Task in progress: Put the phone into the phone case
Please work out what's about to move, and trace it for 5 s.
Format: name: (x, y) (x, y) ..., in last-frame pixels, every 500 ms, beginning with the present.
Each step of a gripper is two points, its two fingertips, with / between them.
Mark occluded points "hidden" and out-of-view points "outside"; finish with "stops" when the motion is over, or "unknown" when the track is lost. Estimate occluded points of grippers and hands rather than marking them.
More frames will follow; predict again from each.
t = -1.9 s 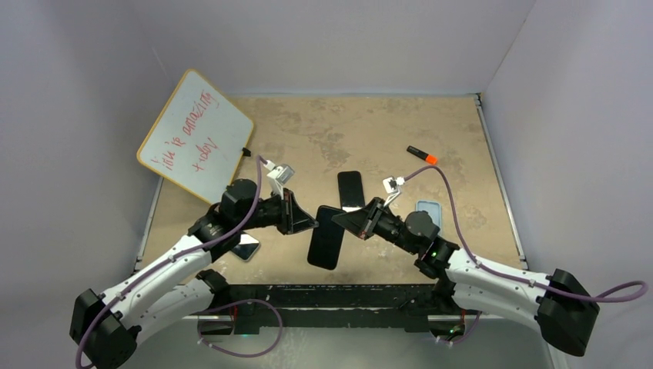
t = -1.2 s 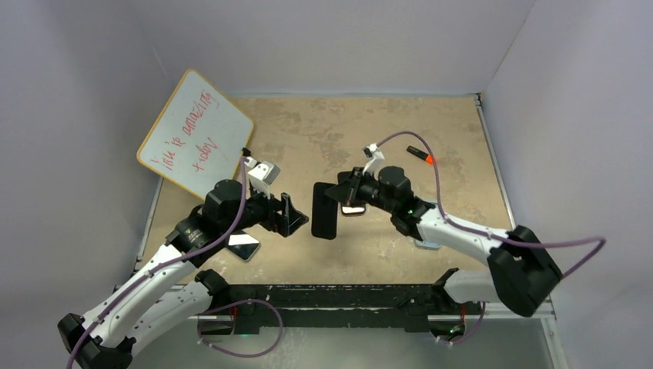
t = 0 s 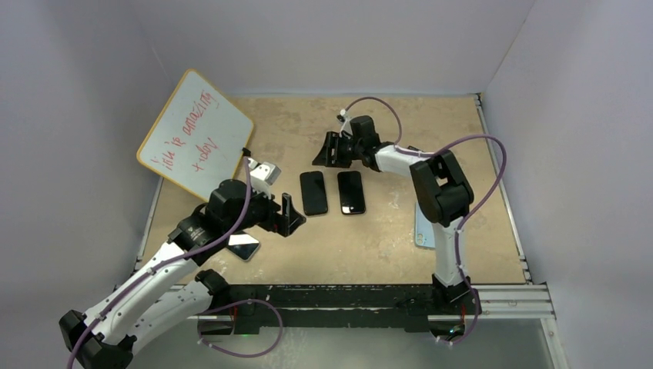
light blue phone case: (428, 224) (428, 224) (428, 224) (428, 224) (428, 224) (427, 223) (415, 223) (403, 224) (398, 226) (396, 228) (393, 230)
robot's left gripper: (281, 206)/(305, 218) (279, 209)/(304, 220) (273, 209)/(301, 217) (252, 212)/(283, 208) (232, 229)/(262, 216) (224, 236)/(250, 218) (223, 246)/(248, 227) (224, 248)/(249, 229) (224, 249)/(248, 229) (221, 251)/(245, 230) (218, 249)/(241, 228)
robot's right gripper: (314, 163)/(325, 164) (336, 154)/(360, 157) (386, 184)/(411, 191) (405, 202)/(421, 207) (408, 211)/(423, 216) (405, 214)/(416, 218) (406, 216)/(406, 216) (385, 224)/(385, 224) (382, 226)/(396, 226) (382, 230)/(391, 229) (383, 232)/(383, 232)

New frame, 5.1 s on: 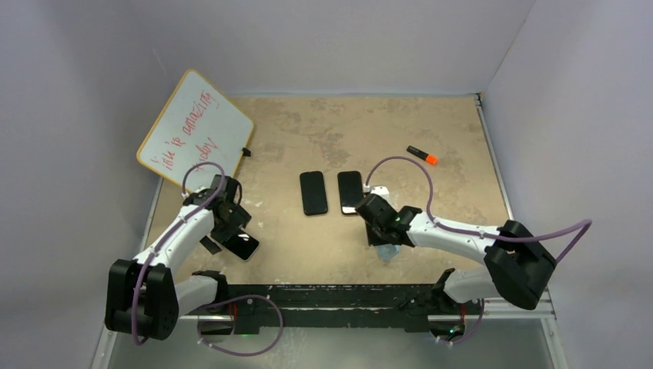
silver-edged phone with black screen: (236, 240) (236, 240) (236, 240) (236, 240) (236, 240) (245, 237) (261, 236) (271, 235) (272, 235) (281, 233) (339, 231)
robot's left gripper: (218, 248)/(242, 227) (221, 249)/(243, 227) (226, 252)/(247, 231) (226, 253)/(246, 230) (229, 250)/(245, 232) (238, 248)/(255, 231) (257, 242)/(273, 227) (266, 242)/(280, 229) (267, 242)/(281, 229) (270, 238)/(285, 226) (279, 223)/(292, 216)
robot's right gripper: (373, 238)/(373, 238) (337, 247)/(338, 247) (327, 238)/(350, 236) (330, 236)/(355, 234) (331, 236)/(355, 234) (318, 242)/(336, 239) (290, 233)/(303, 232) (278, 232)/(287, 232) (281, 239)/(282, 239) (287, 238)/(287, 238) (341, 236)/(341, 236)

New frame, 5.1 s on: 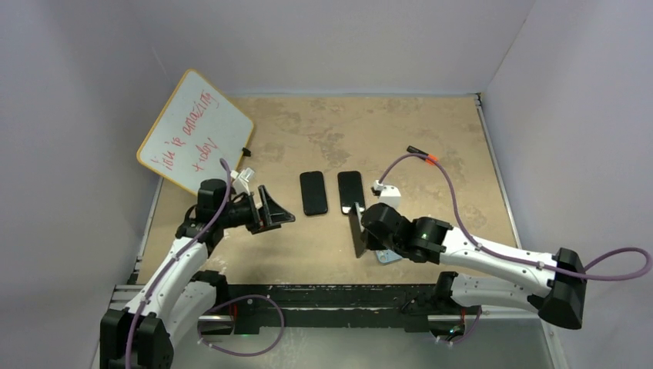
silver-edged phone with black screen: (357, 230) (388, 231) (397, 228) (401, 224) (406, 222) (402, 224) (368, 228) (346, 227) (340, 226) (333, 230) (326, 236)
light blue phone case: (384, 239) (384, 239) (384, 239) (384, 239) (384, 239) (378, 238) (335, 241) (320, 253) stops
robot's left gripper: (281, 224)/(294, 217) (310, 233)/(325, 229) (347, 224)/(359, 220) (361, 225)/(371, 222) (363, 223)/(372, 221) (362, 223)/(363, 223) (318, 222)/(319, 222) (305, 237)/(306, 237) (303, 230)/(308, 229) (296, 234)/(303, 231) (298, 245)/(305, 241)
robot's right gripper: (362, 236)/(362, 236) (394, 239)/(394, 239) (402, 233)/(402, 233) (408, 231)/(408, 231) (413, 231)/(413, 231) (409, 233)/(409, 233) (375, 234)/(375, 234) (355, 234)/(355, 234) (350, 233)/(350, 233) (342, 237)/(342, 237) (336, 243)/(336, 243)

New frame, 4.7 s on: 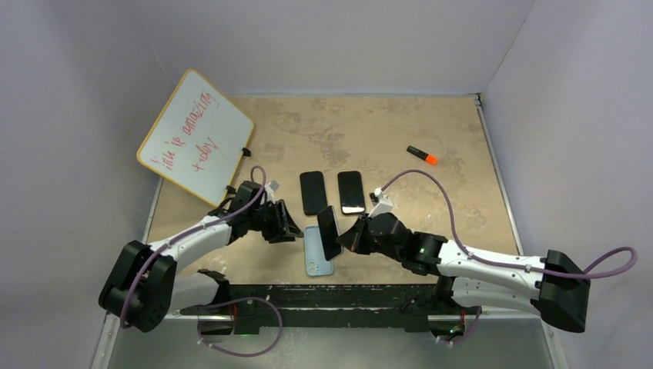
silver-edged phone with black screen: (329, 232) (325, 239) (322, 243) (328, 245) stops
robot's left gripper: (295, 238)/(302, 234) (299, 250)/(306, 246) (301, 252)/(306, 248) (304, 243)/(309, 240) (311, 233)/(315, 231) (311, 238)/(316, 234) (316, 248)/(321, 245) (315, 247)/(320, 244) (311, 244)/(317, 242) (313, 235)/(319, 232) (313, 235)/(320, 232)
robot's right gripper: (338, 239)/(338, 239) (333, 245)/(333, 245) (331, 249)/(331, 249) (339, 251)/(339, 251) (344, 254)/(344, 254) (342, 250)/(342, 250) (340, 251)/(340, 251) (339, 251)/(339, 251) (341, 252)/(347, 251) (346, 230)/(353, 229) (336, 231)/(340, 231)

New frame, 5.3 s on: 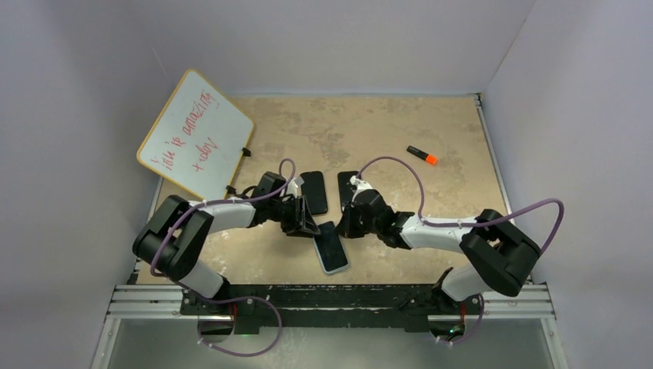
silver-edged phone with black screen: (331, 247) (327, 249) (326, 249) (326, 249) (324, 250) (318, 250) stops
light blue phone case: (331, 248) (327, 250) (326, 250) (326, 250) (324, 251) (320, 251) stops
robot's left gripper: (313, 235)/(319, 232) (307, 238)/(314, 236) (306, 239)/(313, 236) (310, 249)/(318, 246) (311, 251)/(314, 250) (305, 253)/(308, 252) stops
robot's right gripper: (335, 231)/(335, 230) (330, 229)/(331, 229) (324, 229)/(339, 229) (322, 239)/(340, 239) (316, 237)/(331, 242) (312, 234)/(322, 240) (307, 237)/(316, 241) (311, 243)/(317, 244) (312, 243)/(316, 244) (312, 246)/(320, 247) (316, 251)/(324, 252)

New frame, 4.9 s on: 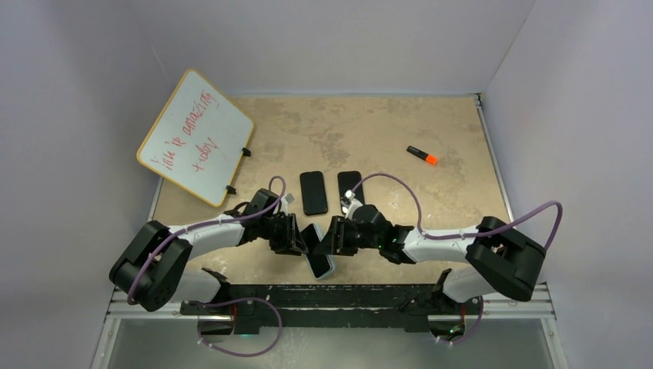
silver-edged phone with black screen: (316, 251) (316, 251) (315, 252) (319, 244) (325, 227) (323, 221) (321, 221) (323, 219) (324, 214) stops
light blue phone case: (318, 252) (318, 252) (317, 252) (321, 244) (326, 227) (323, 221) (321, 221) (323, 219) (324, 214) stops
robot's left gripper: (301, 252)/(307, 250) (302, 252)/(308, 250) (302, 252)/(308, 250) (303, 247)/(313, 244) (316, 224)/(322, 220) (319, 223)/(321, 220) (321, 223)/(322, 220) (322, 218)/(322, 218) (323, 214)/(324, 214) stops
robot's right gripper: (315, 251)/(323, 251) (318, 252)/(325, 253) (322, 254)/(324, 254) (327, 250)/(327, 250) (335, 232)/(336, 232) (332, 228)/(332, 228) (331, 229)/(331, 229) (325, 234)/(331, 233) (330, 241)/(334, 240) (331, 241)/(331, 241) (335, 233)/(341, 235)

